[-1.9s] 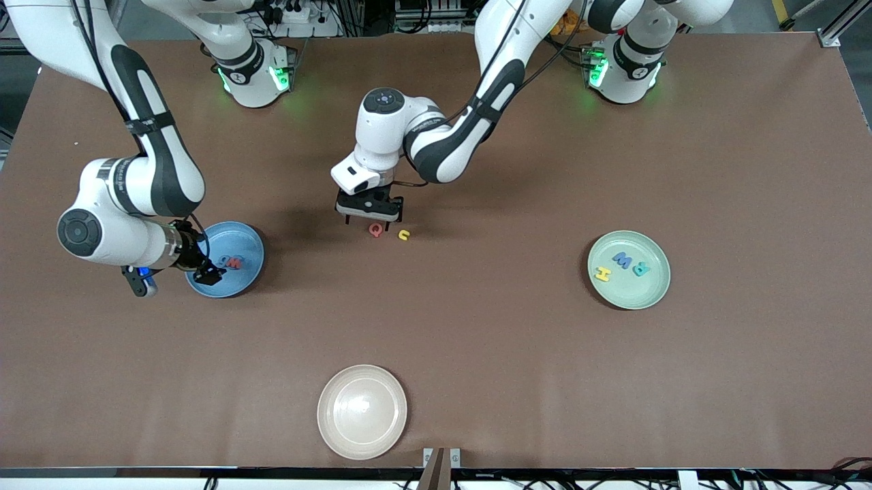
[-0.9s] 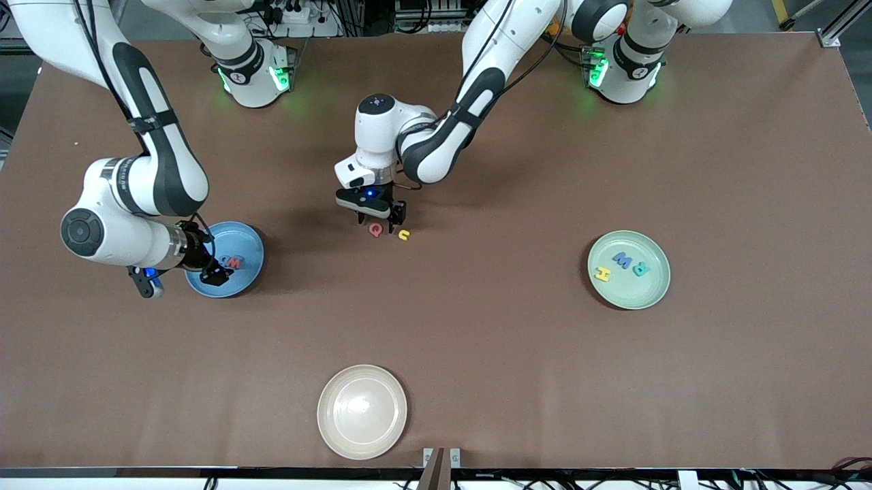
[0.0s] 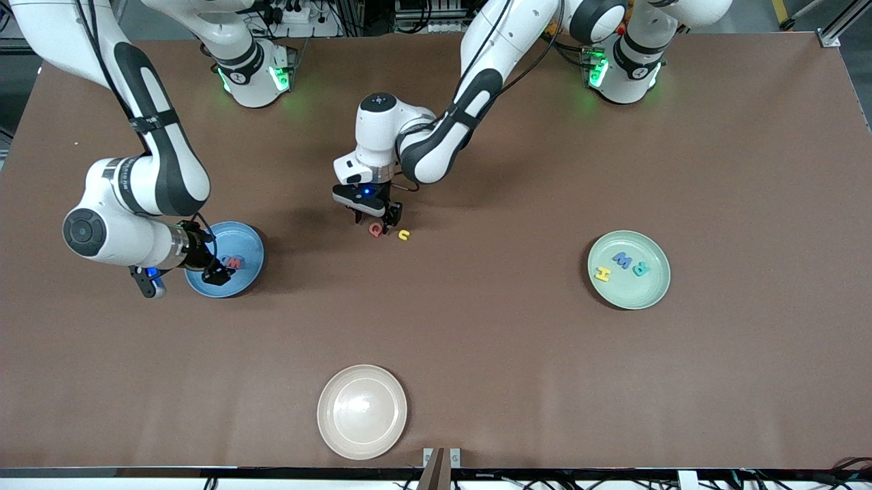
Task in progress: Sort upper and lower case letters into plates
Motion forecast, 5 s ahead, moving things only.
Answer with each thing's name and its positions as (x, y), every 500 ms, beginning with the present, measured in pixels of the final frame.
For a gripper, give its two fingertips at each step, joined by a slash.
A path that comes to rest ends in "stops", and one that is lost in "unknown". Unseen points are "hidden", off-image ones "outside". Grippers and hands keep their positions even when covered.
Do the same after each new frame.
red letter Q: (375, 229) (375, 229) (374, 229) (372, 229) (366, 231) (408, 244) (468, 256) (496, 250) hidden hidden hidden
robot's left gripper: (357, 221)/(383, 231) (360, 223)/(381, 233) (362, 226)/(378, 233) (364, 228)/(376, 233) (356, 230)/(368, 235) (379, 248)/(394, 252) (458, 261)/(475, 261) (486, 252)/(502, 249) (536, 250)/(553, 247) (605, 248)/(622, 246) (644, 240)/(660, 240)
robot's right gripper: (213, 241)/(231, 271) (214, 241)/(232, 271) (214, 240)/(232, 271) (216, 240)/(234, 271) (227, 240)/(247, 269) (250, 239)/(273, 266) (310, 243)/(338, 263) (360, 237)/(389, 253) (381, 228)/(410, 246) (387, 229)/(415, 246) (393, 229)/(421, 245)

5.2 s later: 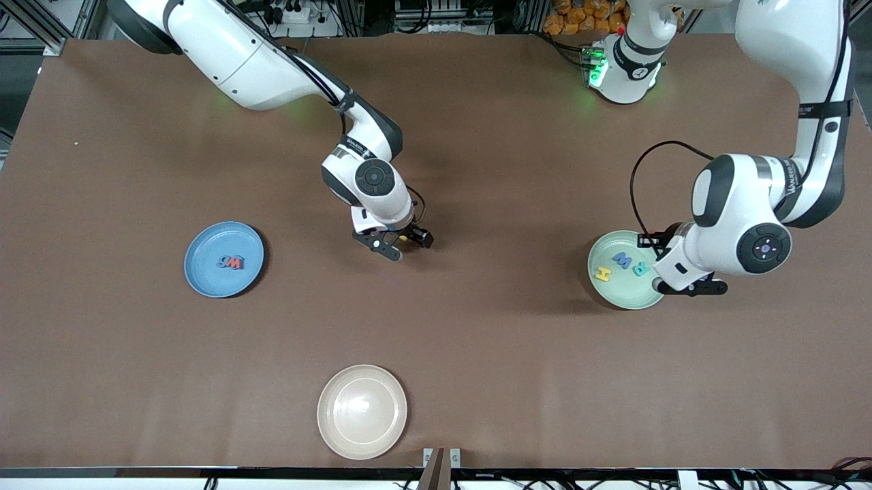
small yellow letter: (403, 234) (403, 234) (403, 236) (406, 240) (405, 242) hidden hidden hidden (217, 284) stops
robot's left gripper: (645, 240)/(661, 240) (638, 252)/(658, 252) (642, 265)/(685, 265) (682, 249)/(732, 249) (724, 224)/(778, 222) (754, 208)/(810, 203) (757, 203)/(814, 197) (753, 204)/(809, 199) (743, 204)/(799, 200) stops
robot's right gripper: (394, 228)/(423, 243) (393, 227)/(422, 242) (398, 231)/(418, 241) (405, 234)/(414, 239) (403, 236)/(412, 240) (359, 245)/(368, 250) (259, 257)/(269, 261) (220, 260)/(230, 263) (209, 257)/(230, 262) (161, 254)/(199, 262) (91, 245)/(137, 252)

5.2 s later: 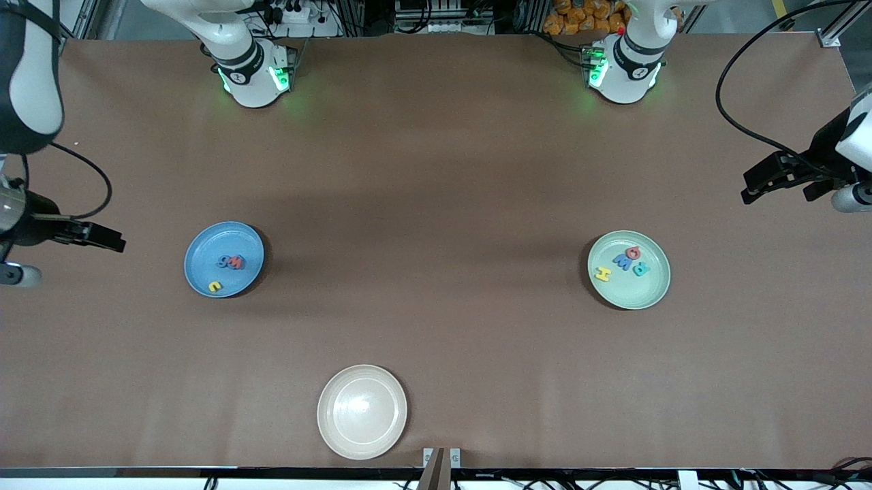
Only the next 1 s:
robot's right gripper: (74, 240)/(123, 247) (45, 210)/(98, 216) (55, 207)/(108, 212)

